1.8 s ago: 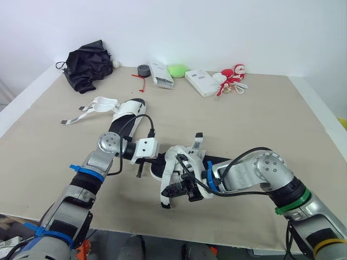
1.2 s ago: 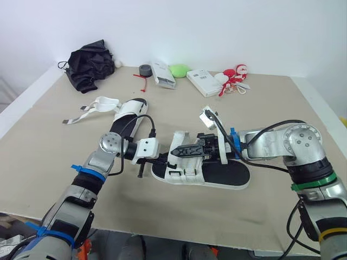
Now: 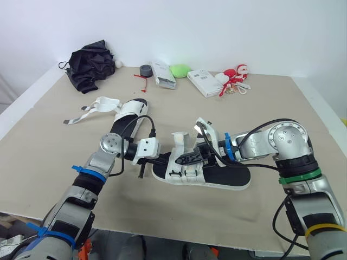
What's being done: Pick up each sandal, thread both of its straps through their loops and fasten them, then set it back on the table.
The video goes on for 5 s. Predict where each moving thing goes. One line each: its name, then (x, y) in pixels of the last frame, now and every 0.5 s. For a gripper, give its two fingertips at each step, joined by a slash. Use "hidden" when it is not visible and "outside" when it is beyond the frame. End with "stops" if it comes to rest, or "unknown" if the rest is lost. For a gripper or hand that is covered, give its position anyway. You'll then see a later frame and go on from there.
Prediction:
right gripper: (175, 161)/(177, 162) (172, 160)/(173, 161) (172, 152)/(173, 153) (172, 161)/(174, 162) (171, 162)/(172, 162) (169, 163)/(170, 162) (167, 166)/(168, 164) (166, 172)/(167, 170) (166, 170)/(167, 169) (168, 169)/(170, 168) (171, 168)/(172, 169)

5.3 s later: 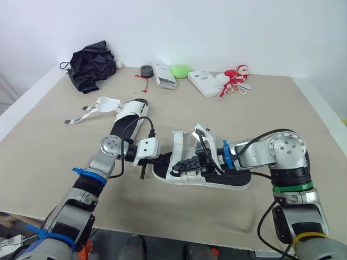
right gripper: (172, 168)/(173, 169) (172, 160)/(173, 162) (173, 164)/(174, 166) (173, 149)/(175, 151) (172, 160)/(173, 162) (171, 170)/(172, 171) (171, 153)/(172, 155) (172, 160)/(174, 162) (173, 166)/(174, 167) stops

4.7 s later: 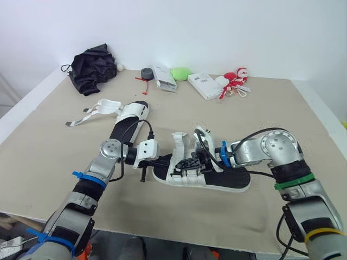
right gripper: (175, 166)/(177, 167) (173, 166)/(175, 167) (173, 157)/(175, 158) (173, 164)/(175, 165) (173, 166)/(175, 167) (172, 168)/(174, 170) (170, 173)/(172, 174) (169, 177)/(170, 178) (171, 170)/(173, 172) (174, 168)/(176, 169) (174, 166)/(175, 167)

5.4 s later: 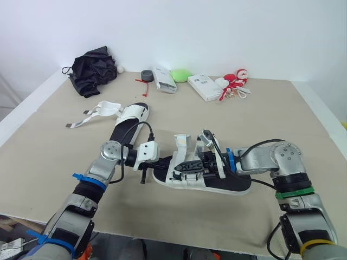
right gripper: (174, 168)/(176, 170) (174, 173)/(175, 174) (173, 178)/(175, 178) (173, 172)/(175, 172) (173, 159)/(175, 159) (174, 158)/(176, 159) (176, 165)/(177, 163) (177, 165)/(178, 163) (178, 164)/(179, 162) (177, 166)/(177, 164) (176, 169)/(176, 167)

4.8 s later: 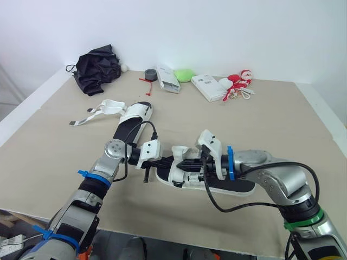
white and black strap sandal: (202, 174) (203, 174) (203, 173) (204, 171) (205, 172) (205, 171) (204, 162) stops
right gripper: (176, 167)/(177, 165) (175, 172)/(176, 170) (179, 175)/(181, 165) (179, 195)/(185, 181) (184, 195)/(190, 181) (179, 197)/(185, 184) (183, 192)/(190, 180) (180, 181)/(186, 172) (175, 170)/(179, 164) (169, 159)/(171, 156) (172, 151)/(174, 149)

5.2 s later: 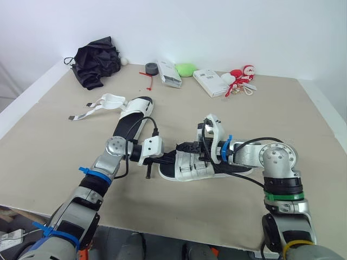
white and black strap sandal: (204, 161) (204, 161) (206, 160) (209, 160) (210, 160) (214, 158) (256, 137) (281, 129) (289, 130) (292, 131) (293, 132)
left gripper: (185, 162)/(185, 160) (185, 162)/(186, 160) (184, 155)/(184, 152) (182, 147)/(182, 144) (166, 147)/(166, 144) (152, 149)/(152, 147) (156, 142)/(155, 140) (166, 138)/(165, 136) (153, 127)/(151, 125) (148, 121)/(140, 116) (148, 119)/(134, 111)
right gripper: (176, 148)/(177, 147) (174, 149)/(176, 147) (196, 158)/(199, 150) (218, 166)/(223, 153) (216, 172)/(224, 156) (205, 169)/(217, 155) (237, 135)/(251, 128) (250, 120)/(269, 112) (256, 137)/(279, 127) (225, 143)/(244, 130) (200, 144)/(216, 129)

